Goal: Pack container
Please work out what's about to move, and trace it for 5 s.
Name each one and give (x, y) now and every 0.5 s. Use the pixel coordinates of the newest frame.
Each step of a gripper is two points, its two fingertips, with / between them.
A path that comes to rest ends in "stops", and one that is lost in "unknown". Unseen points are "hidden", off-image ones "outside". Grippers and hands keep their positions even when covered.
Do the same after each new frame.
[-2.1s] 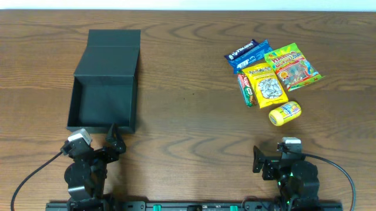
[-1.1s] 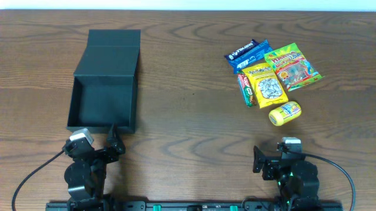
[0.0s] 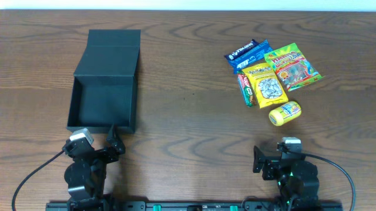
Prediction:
black box with open lid: (106, 83) (106, 83) (106, 83) (106, 83) (106, 83) (106, 83) (119, 76) (137, 67) (164, 61) (184, 62) (184, 63)
left gripper: (82, 131)/(113, 125) (81, 127)/(112, 119) (77, 108)/(108, 101) (85, 81)/(115, 78) (123, 89)/(145, 87) (126, 97)/(143, 97) (139, 94)/(152, 94) (157, 86)/(166, 87) (185, 80)/(192, 81) (207, 74)/(218, 76) (184, 59)/(199, 62)

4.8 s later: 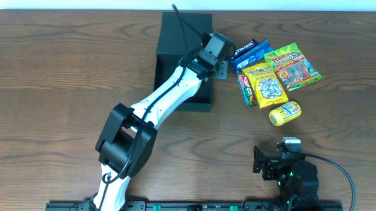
black box with open lid: (184, 63) (184, 63) (187, 63) (190, 63) (192, 65) (196, 70) (193, 68) (191, 66) stops
left gripper: (209, 69)/(222, 73) (156, 47)/(172, 50) (150, 70)/(160, 70) (156, 64)/(166, 65) (162, 77)/(177, 79) (164, 79)/(173, 81) (163, 80)/(172, 81) (162, 80)/(171, 81) (164, 66)/(182, 67) (146, 14)/(169, 15) (137, 14)/(161, 16)
right gripper: (256, 147)/(281, 145) (256, 147)/(281, 145) (256, 147)/(281, 145) (256, 147)/(281, 145) (256, 147)/(281, 145) (256, 147)/(281, 145) (256, 147)/(281, 145) (256, 147)/(281, 145) (256, 147)/(281, 145) (256, 147)/(281, 145) (258, 127)/(280, 126)

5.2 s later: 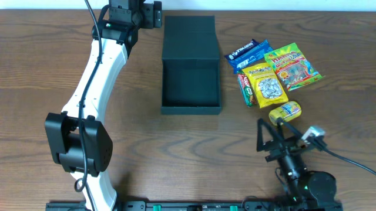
blue snack packet: (251, 57) (251, 57) (251, 57) (251, 57) (251, 57) (251, 57) (250, 56) (245, 54) (202, 67) (184, 83) (176, 92)
left gripper: (134, 15)/(158, 16) (135, 19)/(159, 20) (136, 23)/(159, 24) (136, 25)/(159, 26) (136, 25)/(159, 26) (136, 25)/(159, 26) (136, 25)/(159, 26) (130, 25)/(152, 26) (98, 27)/(121, 25) (88, 29)/(111, 27) (86, 30)/(109, 28)
right gripper: (260, 120)/(279, 119) (268, 73)/(289, 86) (269, 36)/(292, 59) (247, 36)/(268, 57) (245, 40)/(264, 58) (245, 45)/(259, 59) (248, 46)/(258, 57) (247, 41)/(253, 47) (200, 54)/(208, 56) (181, 72)/(189, 72) (172, 83)/(181, 83)

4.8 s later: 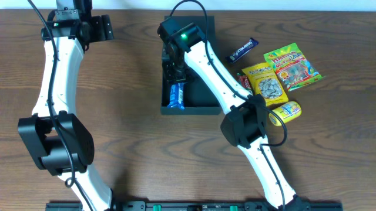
blue snack packet: (177, 93) (176, 90) (175, 88) (172, 86) (168, 85) (168, 85) (170, 85) stops
left gripper: (86, 30)/(109, 28) (86, 31)/(109, 29) (87, 33)/(110, 30) (88, 33)/(111, 31) (88, 34)/(111, 32) (104, 45)/(124, 44) (129, 64)/(144, 64) (150, 80)/(160, 80) stops
right gripper: (173, 83)/(181, 83) (172, 83)/(181, 83) (171, 83)/(180, 83) (173, 90)/(182, 89) (170, 91)/(180, 89) (183, 84)/(194, 83) (206, 73)/(218, 72) (223, 65)/(237, 64) (239, 54)/(251, 55) (334, 53)/(349, 64) (315, 64)/(327, 77)

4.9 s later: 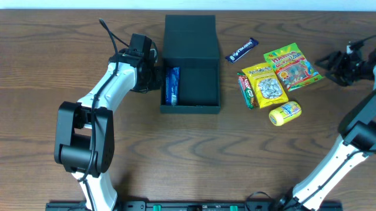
green Haribo candy bag: (293, 67) (293, 67) (293, 67) (292, 66) (297, 58) (293, 44) (251, 18) (212, 35) (205, 56) (202, 47) (192, 33)
left gripper: (150, 79)/(160, 79) (150, 79)/(160, 79) (150, 79)/(160, 79) (150, 79)/(160, 79) (149, 79)/(159, 78) (144, 77)/(154, 76) (130, 70)/(140, 69) (127, 69)/(137, 66) stops
right gripper: (316, 63)/(327, 77) (314, 66)/(326, 80) (312, 67)/(324, 80) (309, 68)/(318, 77) (318, 54)/(324, 60) (318, 34)/(321, 38) (273, 2)/(276, 6) (214, 11)/(216, 15) (203, 35)/(205, 39) (200, 29)/(202, 33) (196, 9)/(199, 13)

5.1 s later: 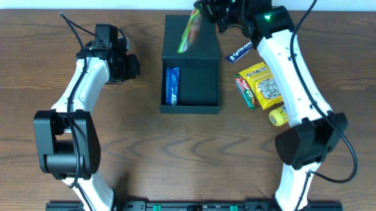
green Haribo candy bag: (190, 30) (193, 38) (192, 38) (199, 60) (183, 65) (194, 87) (196, 91) stops
right gripper: (196, 5)/(198, 9) (193, 28)/(194, 31) (193, 28)/(194, 32) (201, 35)/(204, 39) (191, 43)/(195, 50) (193, 51)/(207, 70) (210, 60)/(228, 75) (209, 91)/(225, 98) (205, 92)/(218, 100) (202, 93)/(212, 101) (201, 91)/(212, 99)

